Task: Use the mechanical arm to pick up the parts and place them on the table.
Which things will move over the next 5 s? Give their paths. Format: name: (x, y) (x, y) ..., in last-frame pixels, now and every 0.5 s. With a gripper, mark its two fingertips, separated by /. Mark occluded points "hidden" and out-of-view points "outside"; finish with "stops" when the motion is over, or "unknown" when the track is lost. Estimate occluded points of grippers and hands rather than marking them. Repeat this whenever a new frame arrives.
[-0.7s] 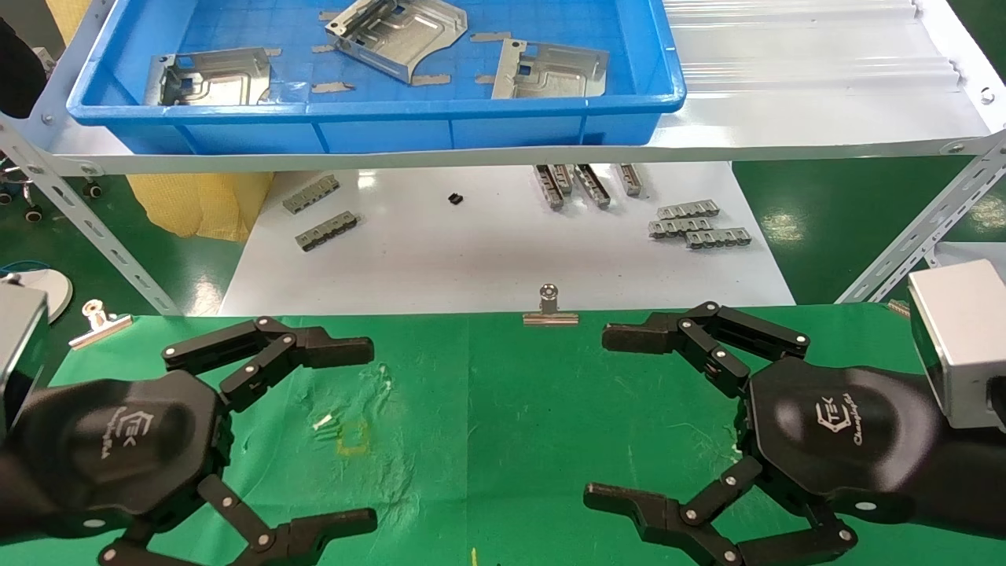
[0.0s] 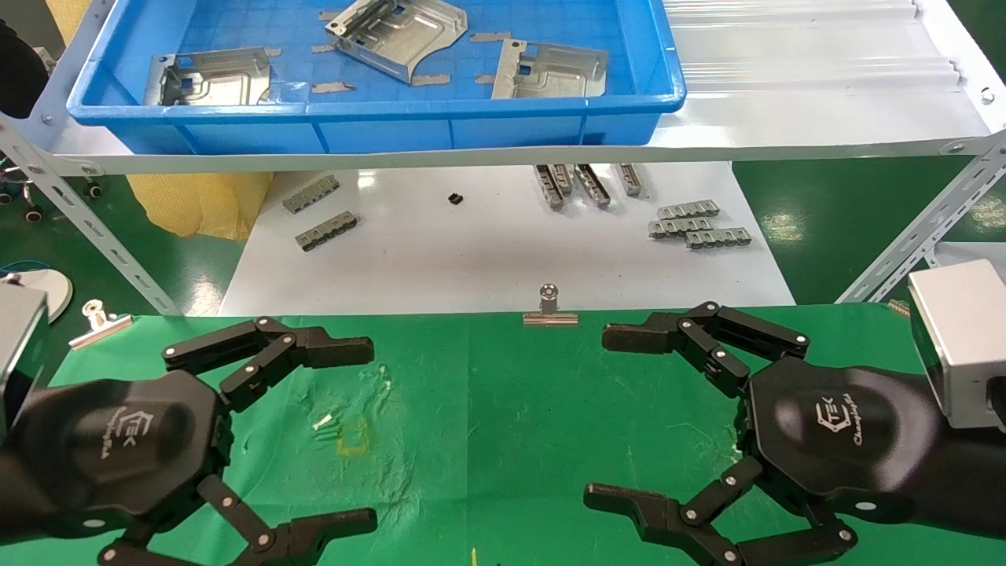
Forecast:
stamped silver metal plate: (398, 33) (398, 33) (398, 33) (398, 33) (398, 33) (398, 33) (398, 33) (398, 33) (398, 33) (412, 13) (439, 120)
robot's left gripper: (370, 502)/(368, 364) (370, 502)/(368, 364) (370, 502)/(368, 364) (370, 502)/(368, 364) (382, 358)/(367, 246) (415, 11)/outside (408, 12)/outside (402, 17)/outside (391, 13)/outside outside (471, 45)/(465, 34)
robot's right gripper: (646, 475)/(648, 352) (641, 468)/(644, 356) (628, 445)/(632, 370) (621, 418)/(623, 391) (621, 407)/(621, 401) (621, 407)/(621, 401) (621, 407)/(621, 401) (621, 419)/(623, 390) (629, 446)/(632, 369) (642, 470)/(645, 355) (646, 475)/(648, 352)

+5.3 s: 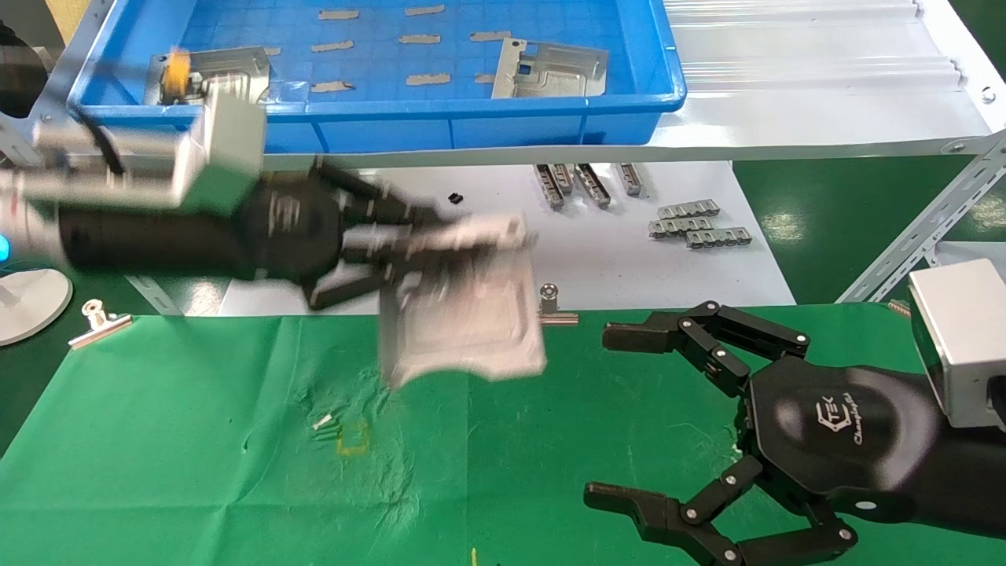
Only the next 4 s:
stamped silver metal plate: (461, 300) (319, 368) (354, 428) stops
robot's left gripper: (440, 211)/(438, 199) (345, 326)/(345, 316) (363, 381)/(363, 371) (365, 374)/(366, 358) (362, 355)/(357, 316) (367, 359)/(356, 296) (371, 358)/(355, 283) (372, 378)/(356, 290) (371, 450)/(363, 333)

